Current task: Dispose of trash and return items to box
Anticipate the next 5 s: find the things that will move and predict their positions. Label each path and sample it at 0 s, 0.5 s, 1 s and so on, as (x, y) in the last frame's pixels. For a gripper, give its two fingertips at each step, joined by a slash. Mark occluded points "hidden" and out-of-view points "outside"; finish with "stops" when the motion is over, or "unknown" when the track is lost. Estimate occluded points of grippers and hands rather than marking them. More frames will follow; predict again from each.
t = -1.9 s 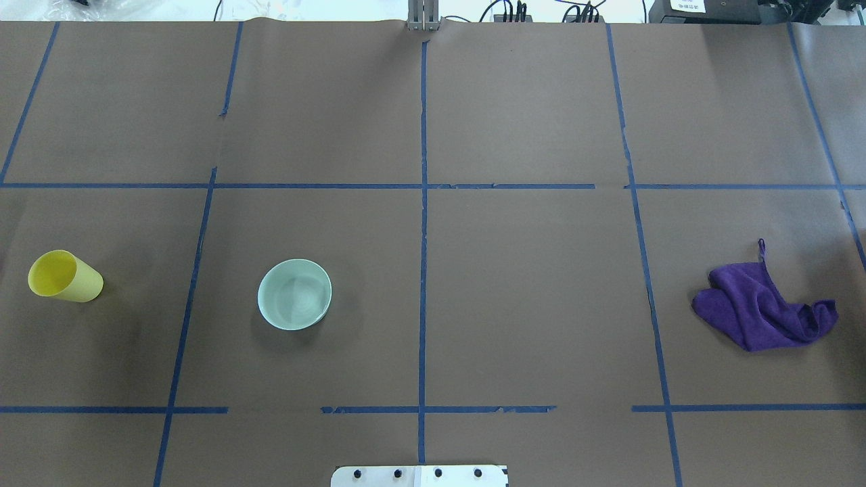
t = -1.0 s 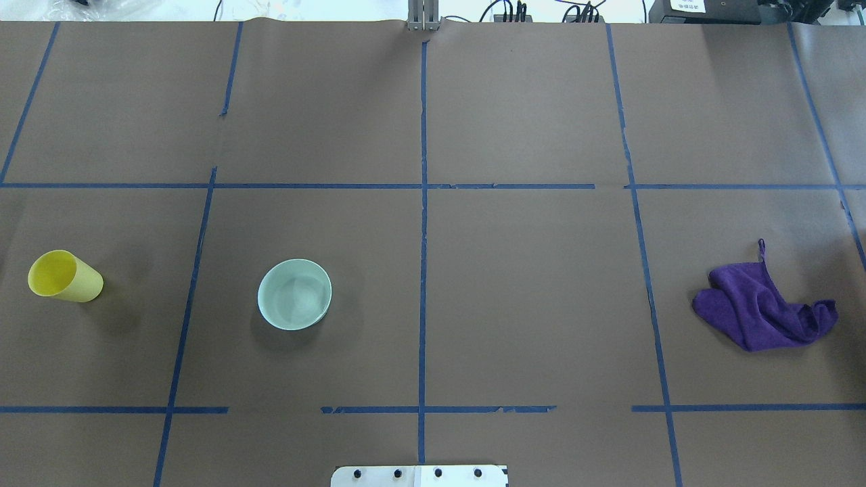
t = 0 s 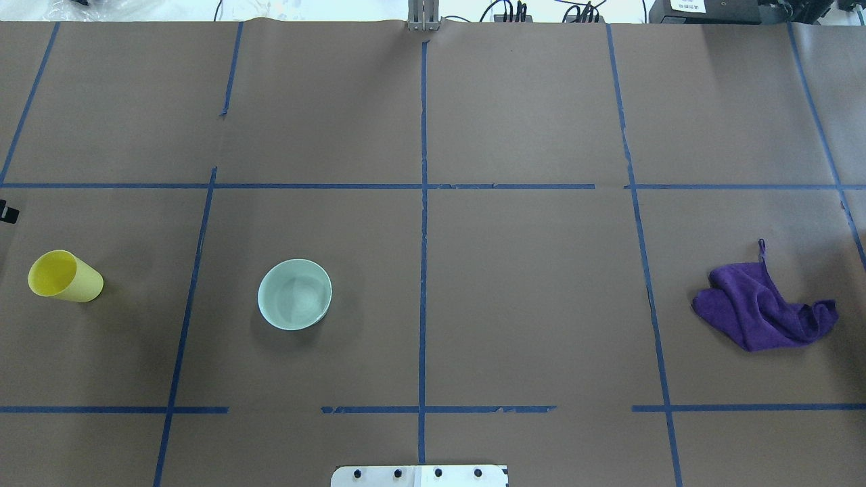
yellow cup: (65, 276) (65, 276) (65, 276) (65, 276) (65, 276) (65, 276) (66, 271) (47, 243) (32, 215) (14, 192) (1, 192)
robot's left gripper: outside/(17, 215) outside/(49, 255) (10, 262)/(59, 264) (10, 265)/(59, 267) (14, 270)/(63, 273) (33, 275)/(66, 277) (52, 272)/(53, 272) (31, 247)/(32, 247) (9, 219)/(10, 219) outside outside
robot's right gripper: outside outside outside outside (823, 163)/outside (792, 183)/(845, 175) (774, 196)/(827, 189) (766, 211)/(820, 205) (772, 257)/(826, 251) (751, 296)/(802, 285) (744, 312)/(794, 299)

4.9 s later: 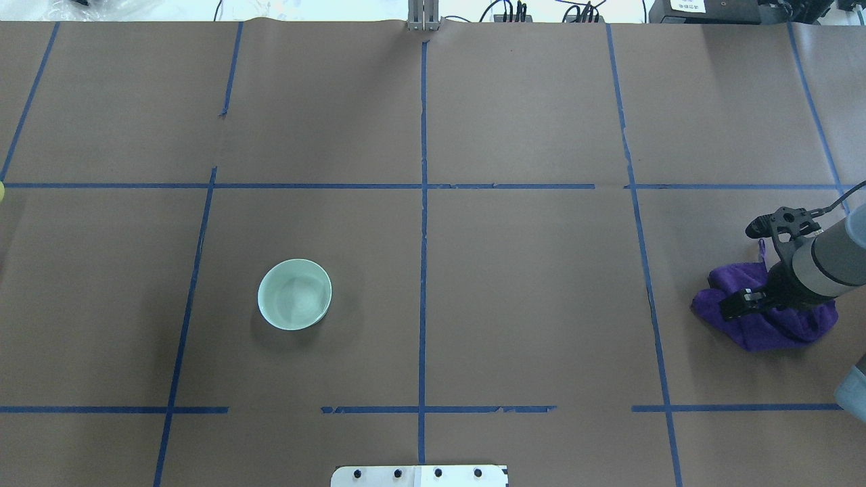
purple cloth: (760, 308) (764, 307) (770, 294) (783, 274) (816, 243) (840, 218) hidden hidden hidden hidden hidden
robot's right gripper: (745, 310)/(794, 297) (748, 318)/(783, 308) (768, 305)/(773, 304) (792, 274)/(797, 273) (827, 232)/(833, 232) (859, 202)/(865, 202) outside outside outside stops

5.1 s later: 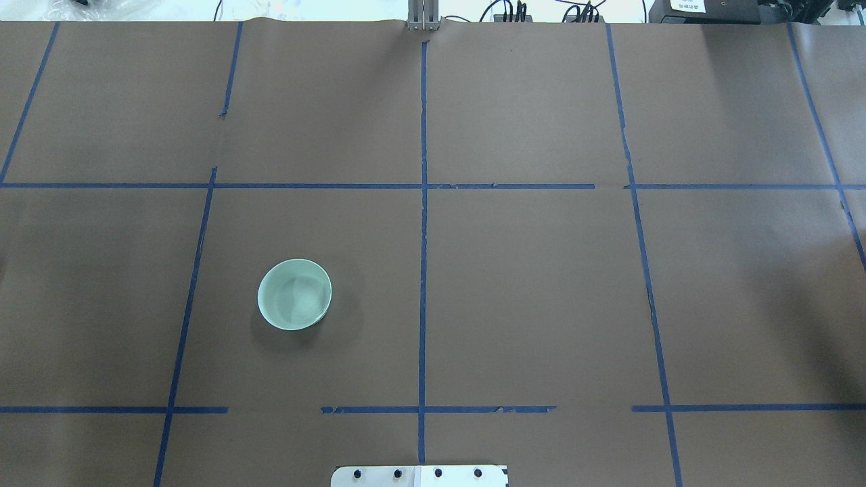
pale green bowl: (295, 294) (295, 294) (295, 294) (295, 294) (295, 294) (295, 294) (295, 294) (295, 294) (295, 294) (295, 294) (275, 260)
robot's left gripper: outside outside outside outside (76, 190)/(129, 177) (192, 243)/(243, 225) (236, 285)/(286, 265) (246, 315)/(294, 295) (250, 316)/(286, 301) (269, 308)/(270, 307) (251, 281)/(253, 281)

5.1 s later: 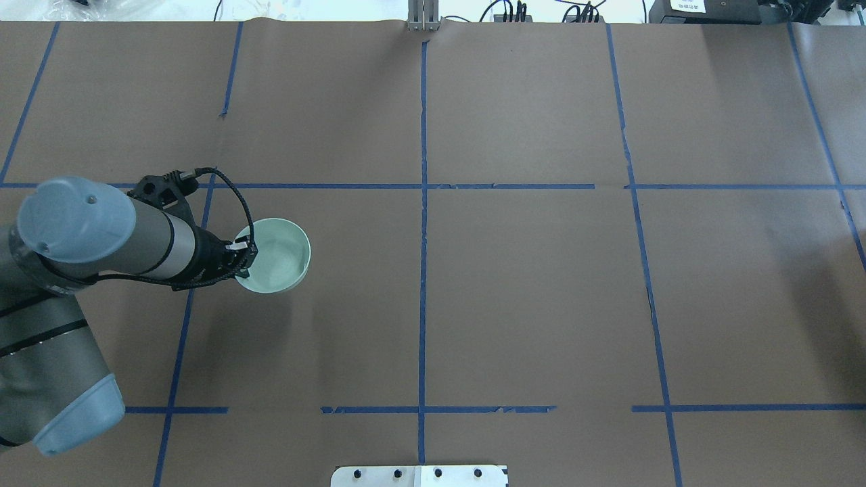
pale green bowl: (272, 256) (187, 213) (102, 171) (39, 139) hidden hidden hidden hidden hidden hidden hidden
robot's left gripper: (247, 275)/(248, 274) (202, 225)/(204, 224) (120, 181)/(121, 180) outside outside outside outside outside outside outside outside

